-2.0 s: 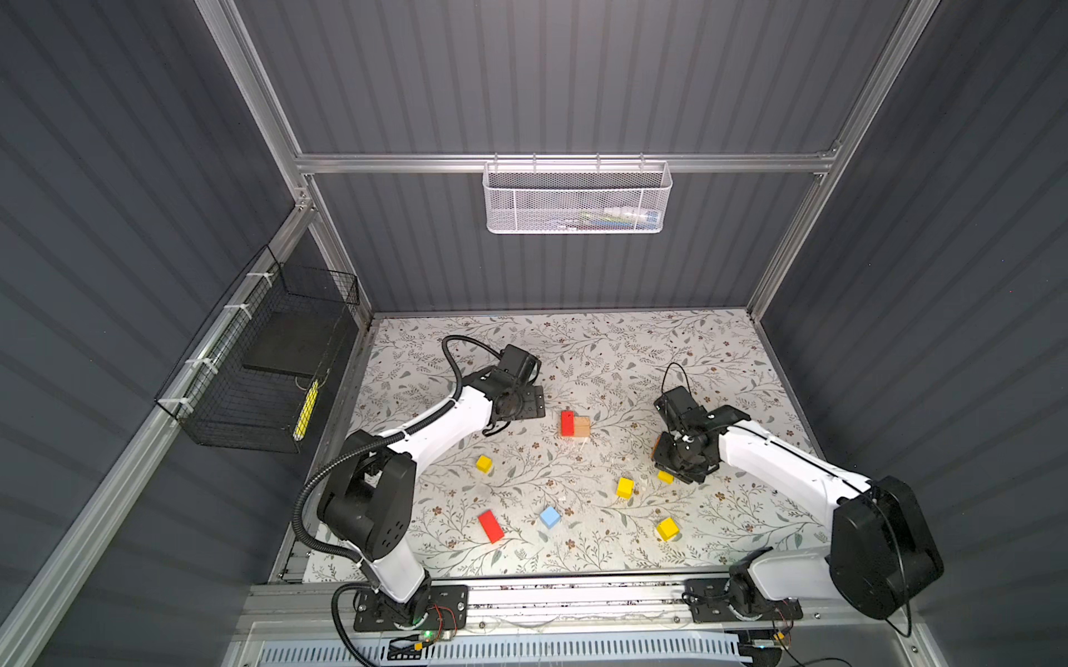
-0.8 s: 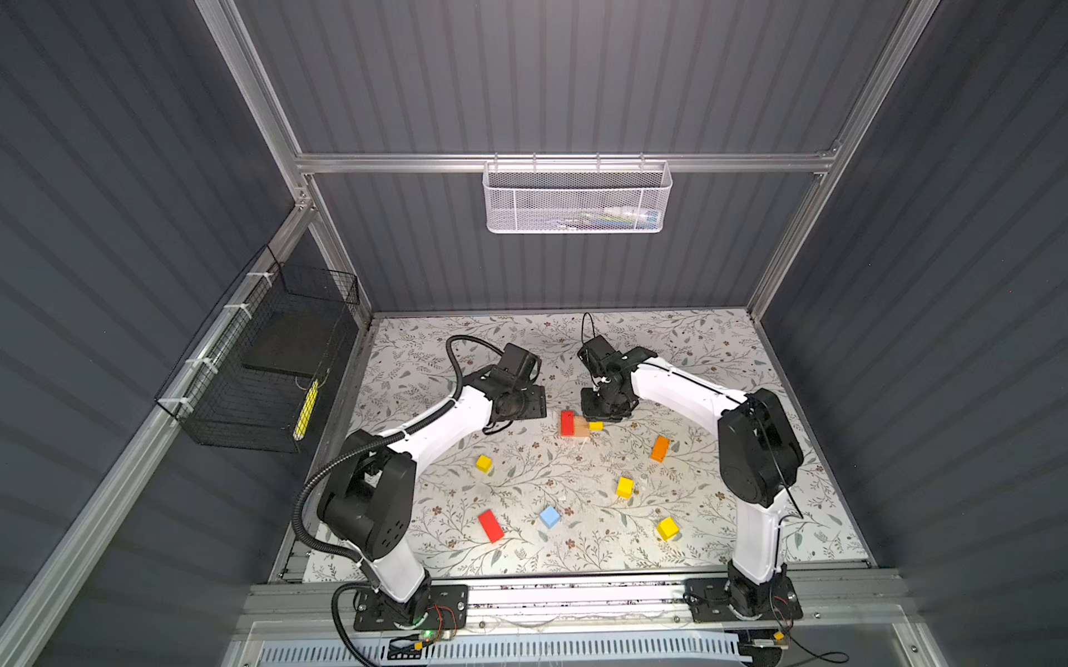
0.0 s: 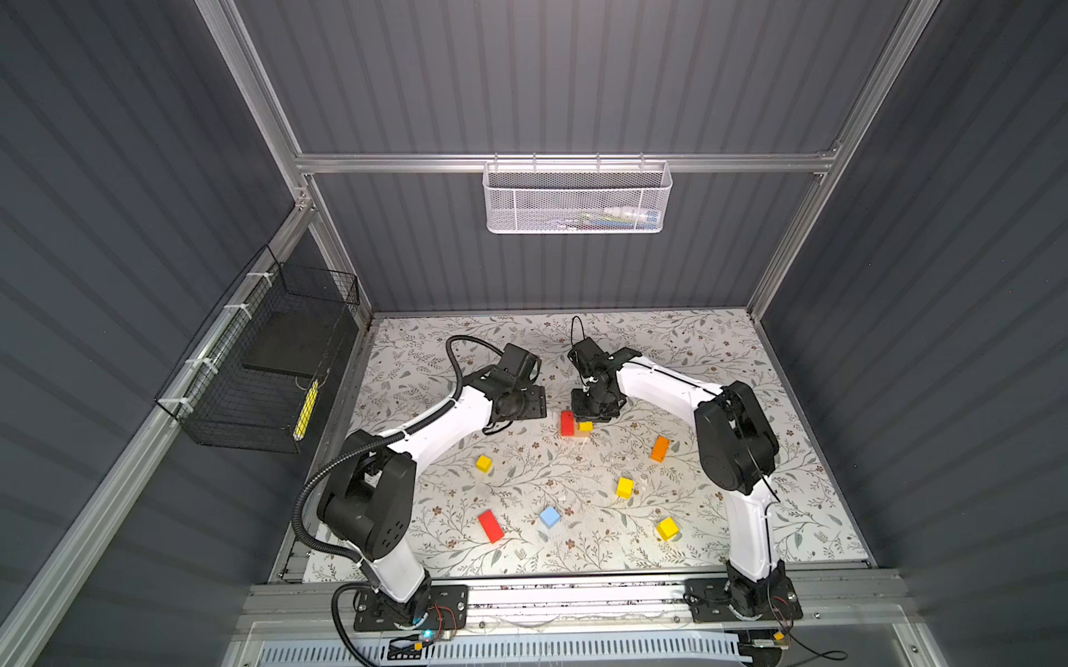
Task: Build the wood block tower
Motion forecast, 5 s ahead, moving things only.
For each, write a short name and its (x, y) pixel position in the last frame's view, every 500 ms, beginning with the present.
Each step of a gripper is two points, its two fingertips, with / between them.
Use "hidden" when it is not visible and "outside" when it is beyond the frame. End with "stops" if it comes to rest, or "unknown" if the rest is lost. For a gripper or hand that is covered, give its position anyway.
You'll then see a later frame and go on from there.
robot's left gripper: (515, 408)/(542, 405) (515, 408)/(542, 405) (514, 408)/(542, 406) (514, 408)/(542, 406) (516, 408)/(542, 406) (532, 407)/(551, 405) (549, 419)/(564, 417) (555, 423)/(568, 421) stops

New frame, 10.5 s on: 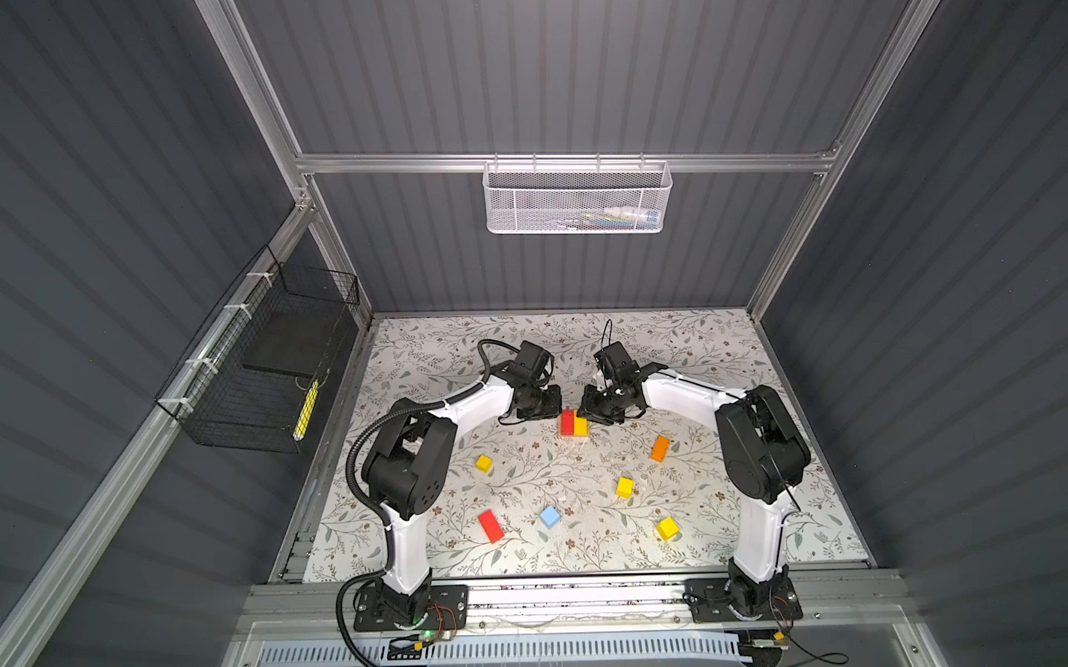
robot's left gripper: (555, 412)/(562, 411) (555, 412)/(562, 411) (553, 405)/(559, 404) (544, 419)/(554, 420) (523, 435)/(549, 442) (528, 464)/(560, 480) (533, 488)/(567, 513) (538, 503)/(563, 526) (541, 513)/(556, 527) stops
robot's right gripper: (576, 415)/(586, 418) (575, 414)/(587, 419) (582, 400)/(598, 406) (605, 414)/(627, 422) (611, 422)/(645, 435) (617, 428)/(653, 444) (627, 427)/(664, 443) stops

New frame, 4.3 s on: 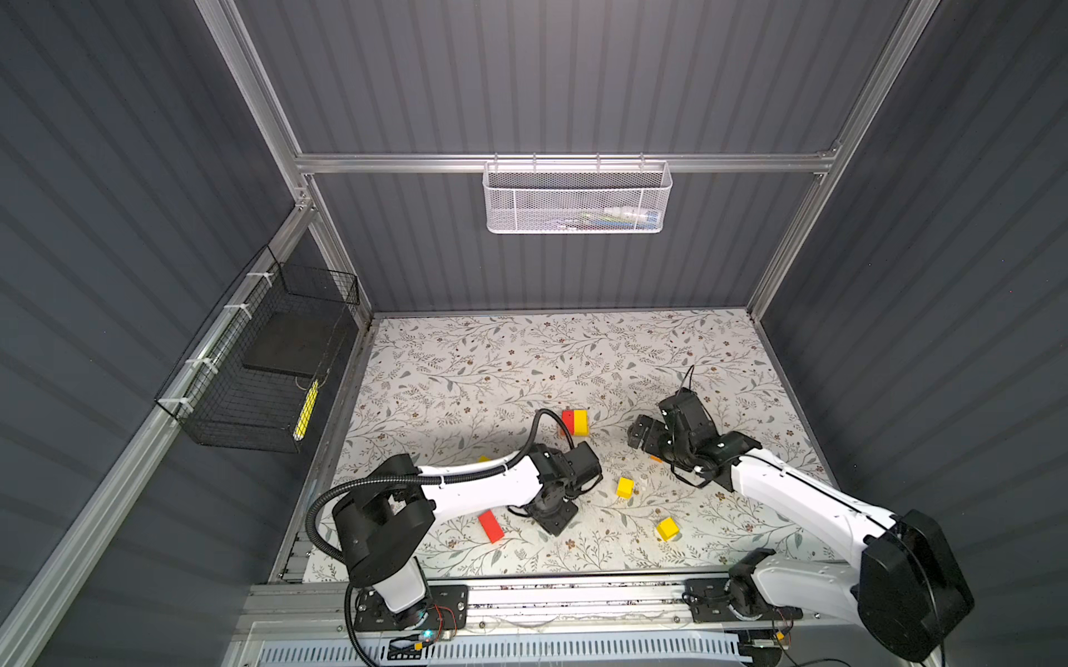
robot's left gripper: (545, 515)/(555, 524) (545, 517)/(554, 525) (560, 478)/(571, 485) (566, 412)/(578, 416) (562, 405)/(573, 407) (563, 412)/(574, 414) stops

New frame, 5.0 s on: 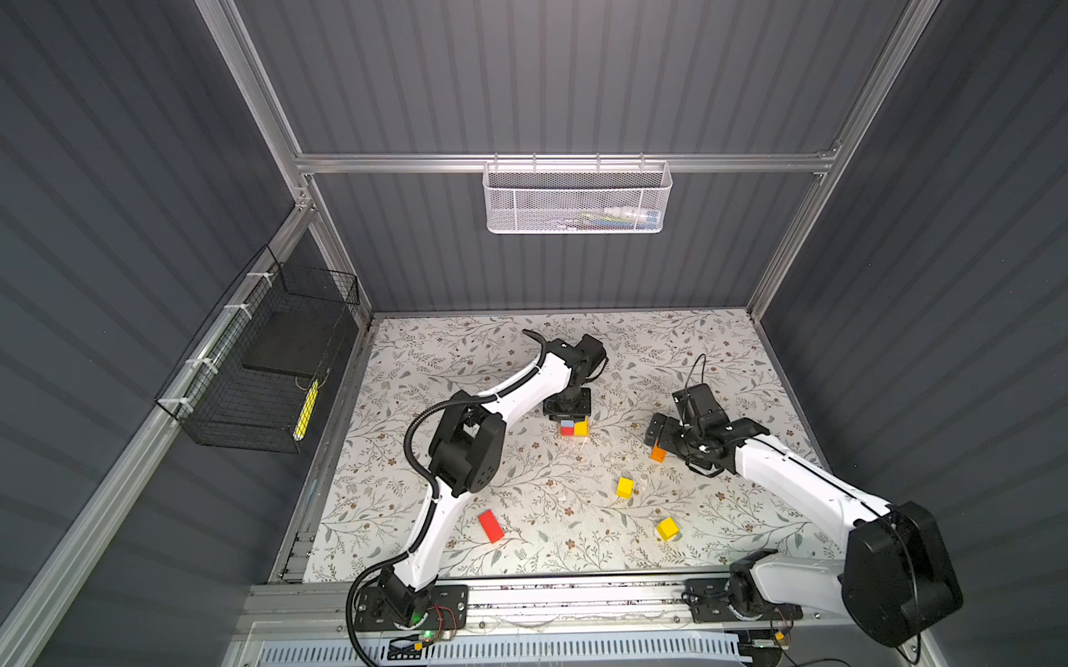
robot's left gripper: (562, 421)/(575, 421) (562, 421)/(575, 421) (557, 420)/(581, 420) (548, 406)/(588, 408) (535, 364)/(580, 366) (510, 369)/(557, 374) (503, 383)/(549, 389) stops
robot's right gripper: (647, 433)/(686, 449) (648, 435)/(687, 451) (649, 434)/(688, 451) (650, 433)/(689, 450) (649, 420)/(688, 439) (619, 447)/(659, 455) (608, 476)/(647, 480) (609, 477)/(640, 485) (612, 481)/(636, 489) (616, 484)/(631, 489) (615, 476)/(628, 480)

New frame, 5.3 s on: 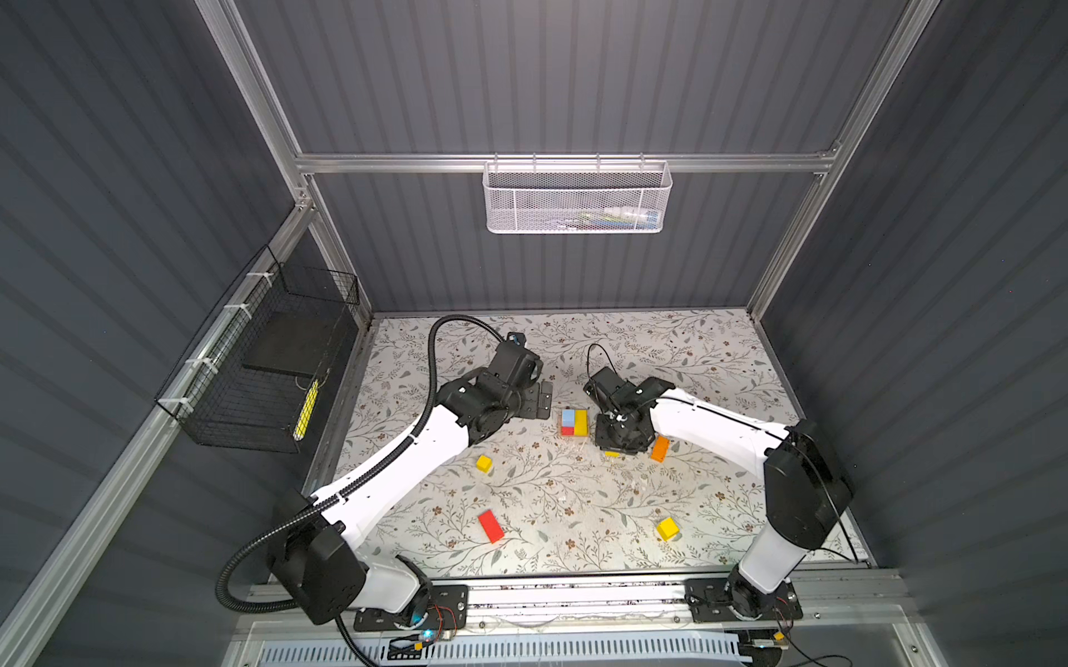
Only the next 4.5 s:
yellow cube: (612, 450) (599, 412) (589, 414) stops
robot's left gripper: (500, 389)/(544, 394) (498, 390)/(541, 394) (499, 391)/(541, 394) (497, 391)/(539, 393) (496, 390)/(538, 392) (495, 390)/(537, 392) (496, 390)/(537, 392) (501, 392)/(538, 393) (524, 399)/(551, 401) (547, 408)/(567, 409)
robot's right gripper: (605, 444)/(618, 446) (592, 411)/(604, 411) (581, 412)/(593, 412) (579, 414)/(591, 414) (577, 417)/(588, 417) (573, 415)/(589, 415) (573, 415)/(589, 415) (574, 412)/(591, 413) (579, 411)/(599, 412) (585, 415)/(604, 419)

